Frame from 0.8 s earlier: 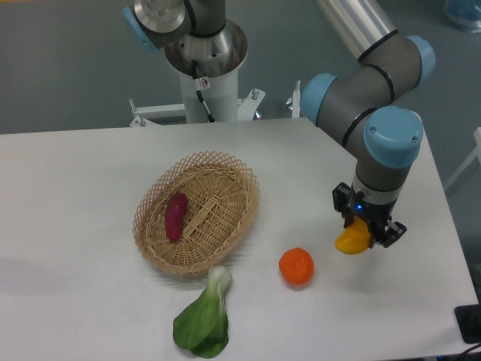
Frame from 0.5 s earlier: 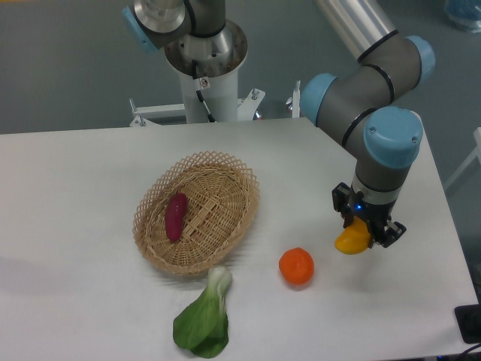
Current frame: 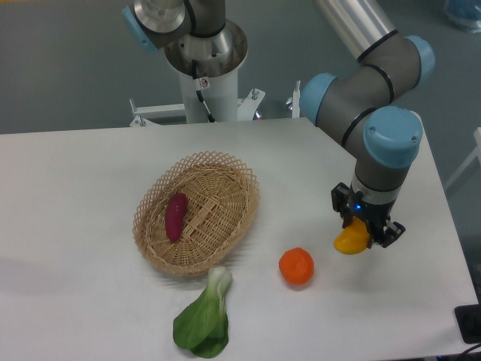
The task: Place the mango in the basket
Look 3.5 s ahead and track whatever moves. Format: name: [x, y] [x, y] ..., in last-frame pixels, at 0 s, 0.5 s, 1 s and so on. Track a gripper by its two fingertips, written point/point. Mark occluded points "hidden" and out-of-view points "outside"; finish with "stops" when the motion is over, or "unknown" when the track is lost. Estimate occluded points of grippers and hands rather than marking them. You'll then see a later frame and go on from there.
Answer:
yellow mango: [360, 234] [356, 232] [318, 222] [271, 210] [222, 201] [214, 217] [212, 227] [217, 229]
gripper: [370, 244]/[349, 228] [367, 242]/[346, 226] [339, 236]/[319, 220] [272, 220]/[256, 203] [221, 212]/[208, 193] [208, 216]/[194, 196] [214, 225]/[191, 195] [243, 232]/[216, 204]

